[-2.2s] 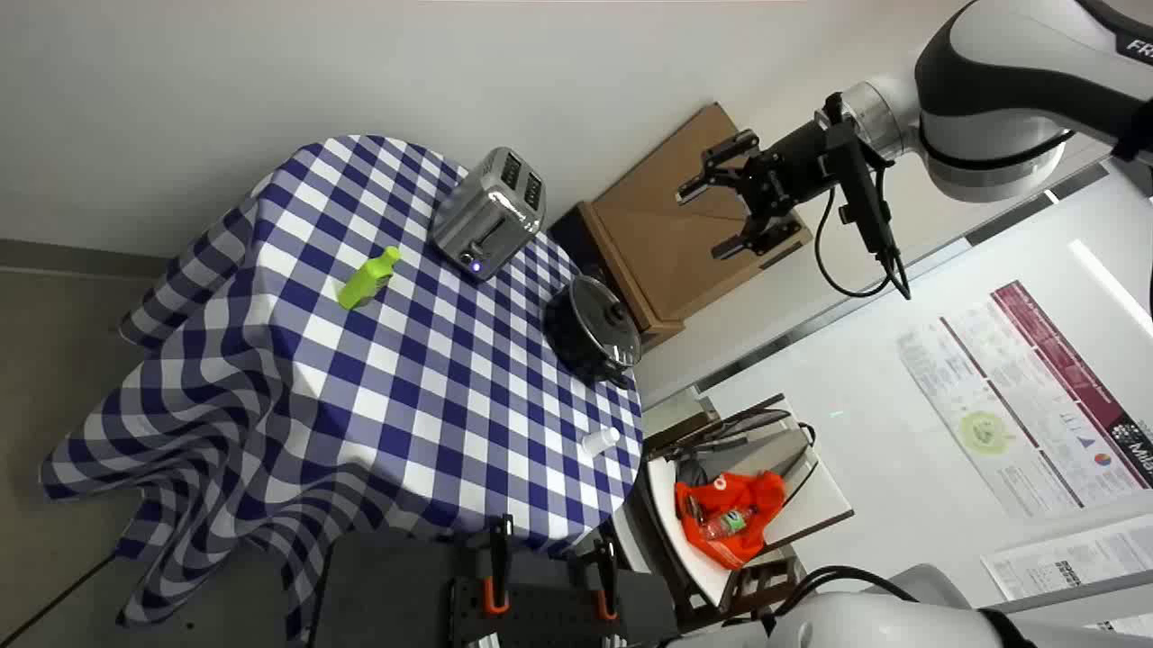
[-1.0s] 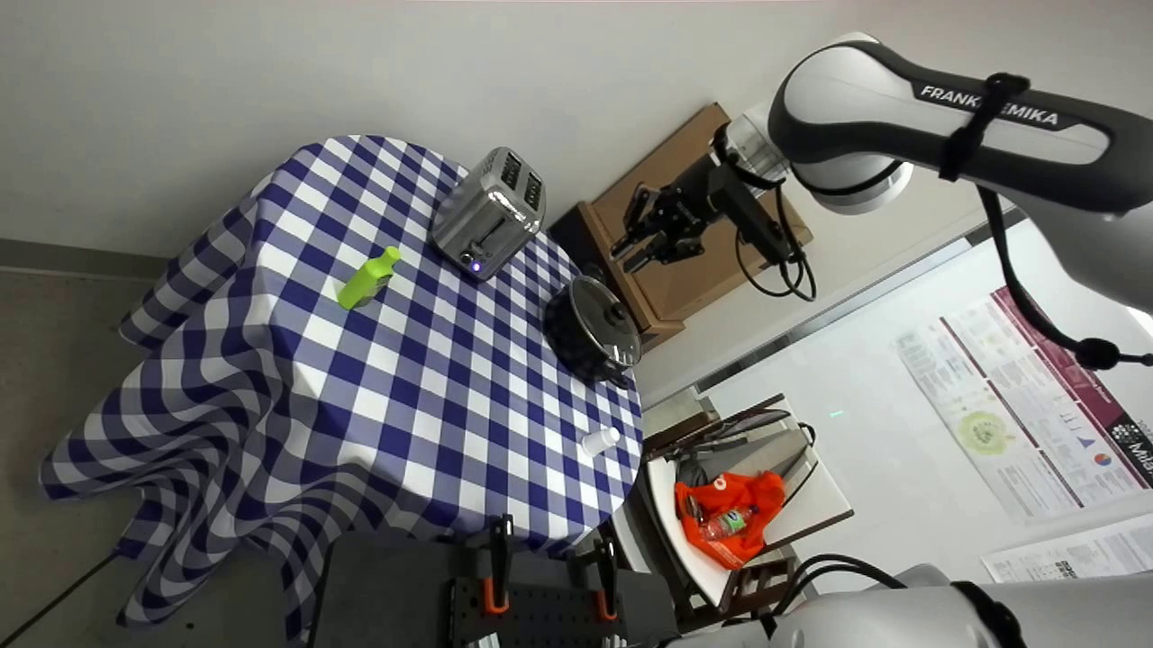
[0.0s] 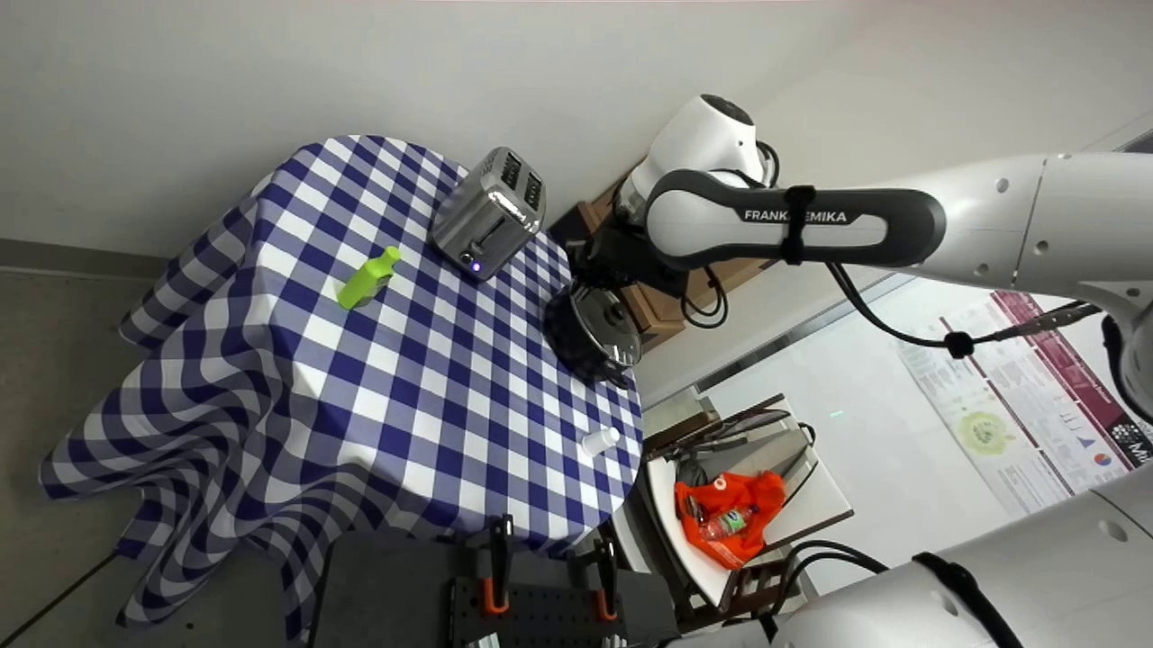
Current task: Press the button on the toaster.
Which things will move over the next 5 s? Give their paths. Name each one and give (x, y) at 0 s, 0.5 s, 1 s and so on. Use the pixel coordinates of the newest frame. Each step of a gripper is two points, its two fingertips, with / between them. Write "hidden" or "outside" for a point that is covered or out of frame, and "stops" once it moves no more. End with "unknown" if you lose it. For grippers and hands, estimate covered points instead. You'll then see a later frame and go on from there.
gripper: (575, 295)/(575, 295) (544, 278)/(543, 278) (517, 284)/(516, 284) (493, 283)/(492, 283) (482, 278)/(482, 278) stops

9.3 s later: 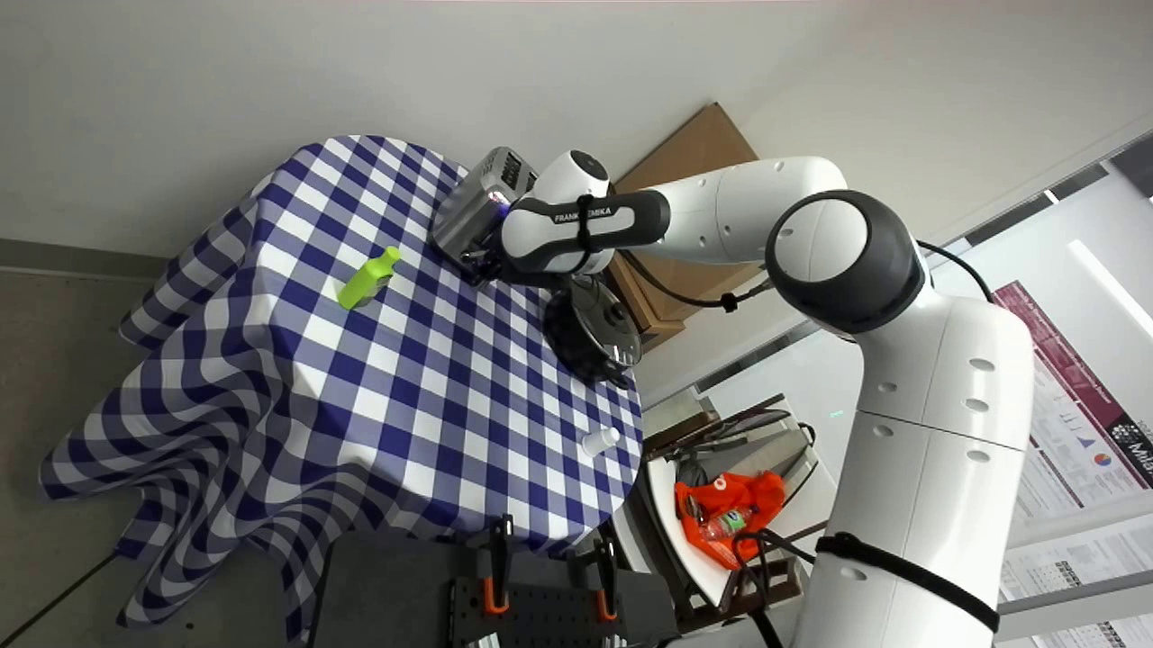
gripper: (478, 285)/(478, 285) (476, 277)/(476, 277) (476, 275)/(476, 275) (470, 274)/(470, 274) (468, 273)/(468, 273) (471, 273)/(471, 273) (472, 271)/(471, 271) (473, 266)/(473, 266) (457, 270)/(456, 270) (479, 267)/(479, 267) (503, 265)/(503, 265)

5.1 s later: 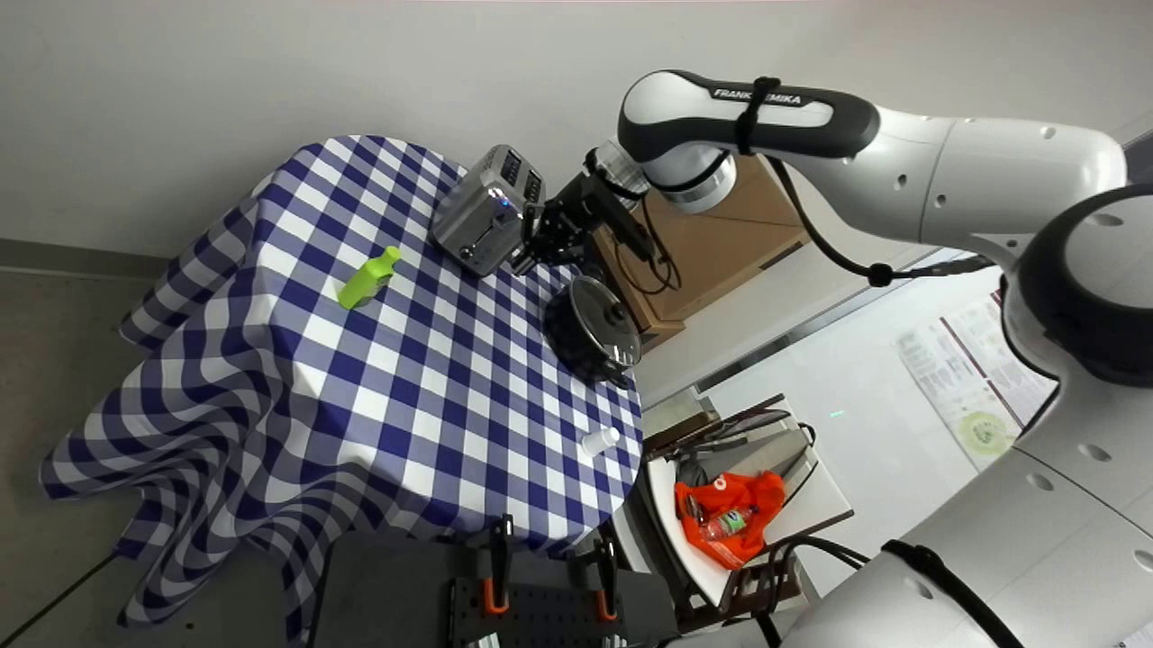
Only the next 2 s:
gripper: (515, 272)/(514, 272) (588, 308)/(587, 308) (644, 312)/(634, 304) (624, 289)/(589, 255) (678, 317)/(630, 269)

